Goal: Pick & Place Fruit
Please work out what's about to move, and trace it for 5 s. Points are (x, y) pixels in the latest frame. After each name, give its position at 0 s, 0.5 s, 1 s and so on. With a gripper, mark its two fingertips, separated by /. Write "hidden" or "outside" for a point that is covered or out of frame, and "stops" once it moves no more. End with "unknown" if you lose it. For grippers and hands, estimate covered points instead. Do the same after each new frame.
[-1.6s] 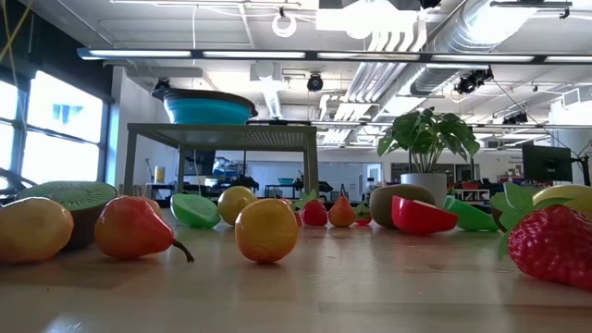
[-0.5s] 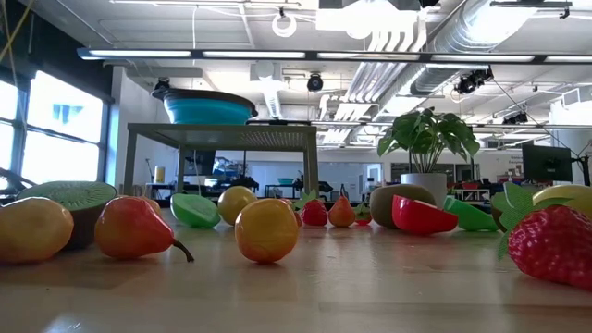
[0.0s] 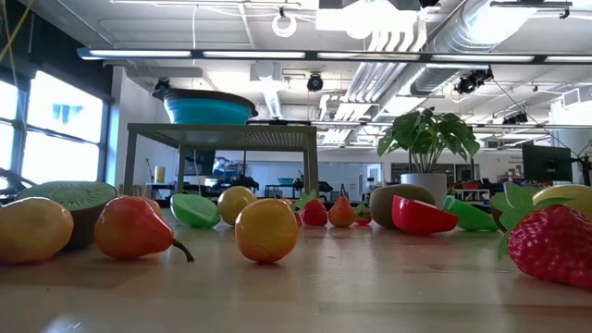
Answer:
robot's left gripper: outside outside outside outside outside outside outside outside outside (132, 10)/outside (208, 13)/(210, 6)

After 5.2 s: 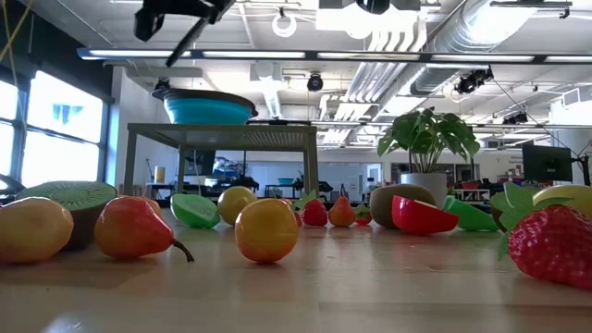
black knife: (199, 28) (242, 26) (253, 23) (263, 20) (262, 21) (256, 17) (257, 8) (260, 14) (265, 39) (273, 72) (275, 94)
robot's left gripper: (223, 14)/(225, 7) outside outside outside outside outside outside outside outside outside outside
robot's right gripper: outside outside outside outside outside outside outside outside (285, 15)/(287, 20) (280, 69)/(281, 73) (291, 99)/(293, 103)

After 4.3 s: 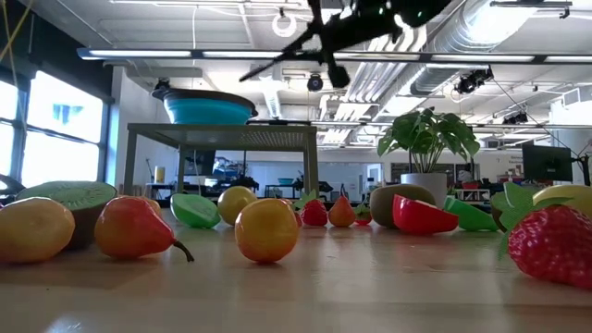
black knife: (272, 64) (274, 85) (277, 107) (278, 120) stops
robot's right gripper: (286, 50)/(287, 54) (287, 89)/(288, 93) (293, 101)/(295, 105) (297, 110)/(300, 114) (298, 114)/(303, 120) (297, 113)/(304, 122) (297, 112)/(305, 123) (295, 111)/(304, 122) (291, 101)/(298, 113) (289, 87)/(289, 88) (295, 18)/(295, 18)

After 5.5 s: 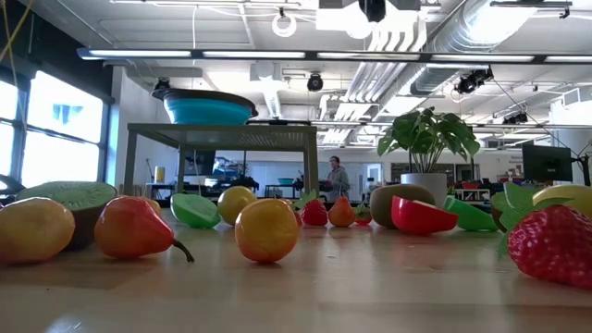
robot's left gripper: outside outside outside (206, 8)/(206, 7) (146, 74)/(146, 74) (88, 96)/(88, 96) (70, 96)/(74, 94) (56, 97)/(83, 90) (45, 126)/(81, 121) (20, 180)/(62, 178) (25, 204)/(71, 200)

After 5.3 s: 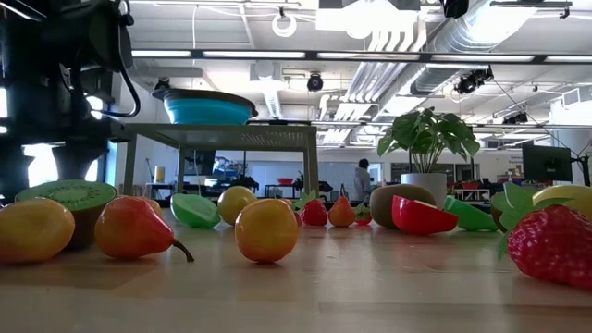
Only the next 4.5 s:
small orange-red toy pear: hidden hidden hidden (114, 117) (161, 49) hidden hidden hidden (200, 32) (205, 56)
robot's left gripper: (23, 210)/(69, 207) (32, 215)/(62, 213) (30, 214)/(54, 212) (66, 176)/(87, 167) (185, 48)/(191, 24) outside outside outside (197, 22)/(205, 12) (204, 67)/(212, 59)

